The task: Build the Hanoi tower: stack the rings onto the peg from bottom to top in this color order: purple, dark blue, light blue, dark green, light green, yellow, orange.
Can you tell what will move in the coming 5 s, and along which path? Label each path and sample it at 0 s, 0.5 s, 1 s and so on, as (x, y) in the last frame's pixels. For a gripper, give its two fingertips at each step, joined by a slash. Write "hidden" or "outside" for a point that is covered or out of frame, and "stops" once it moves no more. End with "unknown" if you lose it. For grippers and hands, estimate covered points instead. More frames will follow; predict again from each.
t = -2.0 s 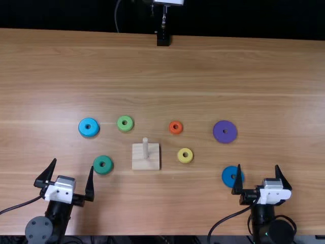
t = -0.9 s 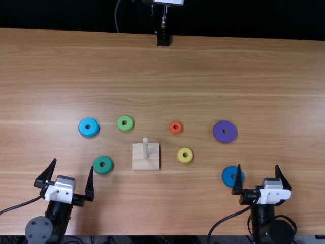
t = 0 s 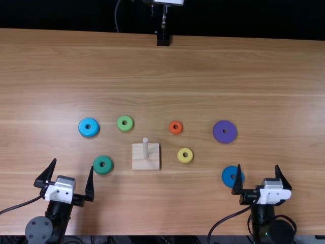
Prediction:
robot's right gripper: (240, 164)/(275, 164) (258, 146)/(301, 146) (233, 115)/(266, 117) (209, 113)/(239, 112) (207, 123)/(235, 122) (215, 123)/(243, 125) (214, 130)/(242, 131) (214, 125)/(242, 126) (214, 125)/(241, 127) (214, 127)/(240, 128) (214, 127)/(237, 128)

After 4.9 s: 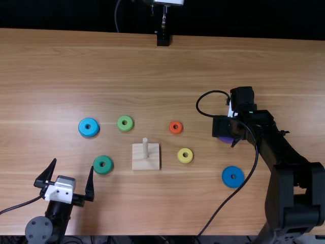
purple ring: (226, 131) (211, 129) (191, 127) (168, 130) (159, 131) (153, 135) (150, 137) (147, 138) (146, 139) (147, 140) (146, 145)
robot's right gripper: (215, 127)/(238, 128) (197, 131)/(221, 128) (174, 126)/(200, 117) (151, 132)/(177, 118) (138, 132)/(164, 117) (131, 138)/(157, 123) (131, 138)/(157, 124) (129, 140)/(155, 126) (128, 141)/(154, 127) (129, 143)/(154, 129) (127, 144)/(155, 129)

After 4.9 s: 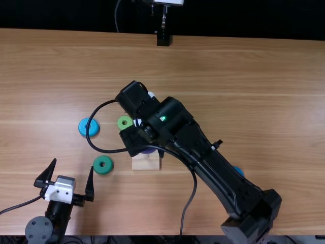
purple ring: (146, 141) (146, 155) stops
robot's right gripper: (128, 143)/(154, 129) (126, 145)/(155, 129) (112, 120)/(143, 106) (162, 91)/(193, 83) (211, 125)/(240, 118) (210, 153)/(239, 150) (216, 165)/(244, 165) (216, 171)/(244, 170) (218, 183)/(247, 182) (217, 182)/(246, 181) (217, 177)/(245, 176)

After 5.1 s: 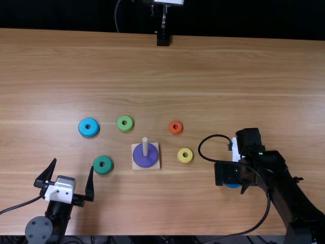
dark blue ring: (233, 177) (233, 177) hidden hidden (184, 133) (176, 130) (159, 130) (149, 133) (146, 133) (146, 133) hidden
robot's right gripper: (216, 176)/(245, 175) (216, 176)/(236, 176) (214, 153)/(235, 153) (204, 143)/(225, 133) (183, 146)/(201, 130) (164, 141)/(181, 122) (148, 140)/(163, 120) (139, 144)/(154, 123) (137, 145)/(151, 124) (137, 145)/(151, 124) (135, 147)/(149, 126)

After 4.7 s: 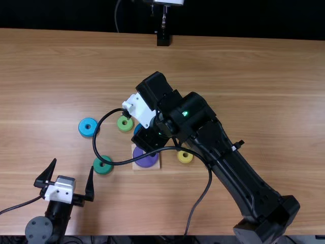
dark blue ring: (146, 133) hidden hidden hidden hidden (145, 154) stops
robot's right gripper: (137, 145)/(151, 124) (133, 148)/(147, 127) (133, 149)/(147, 128) (132, 151)/(148, 126) (127, 147)/(145, 120) (125, 94)/(154, 76) (215, 70)/(256, 62) (231, 144)/(268, 136) (233, 163)/(270, 158) (232, 166)/(267, 163) (232, 166)/(267, 163)

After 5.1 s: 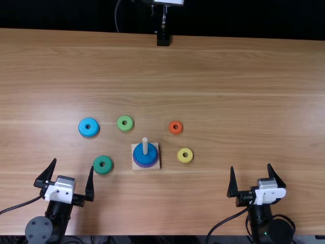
robot's left gripper: (58, 159)/(93, 167) (58, 159)/(92, 167) (58, 159)/(93, 167) (47, 142)/(86, 149) (49, 115)/(87, 122) (63, 118)/(95, 124) (65, 117)/(96, 119) (67, 125)/(97, 126) (72, 122)/(101, 127) (75, 125)/(103, 130) (75, 124)/(104, 130)

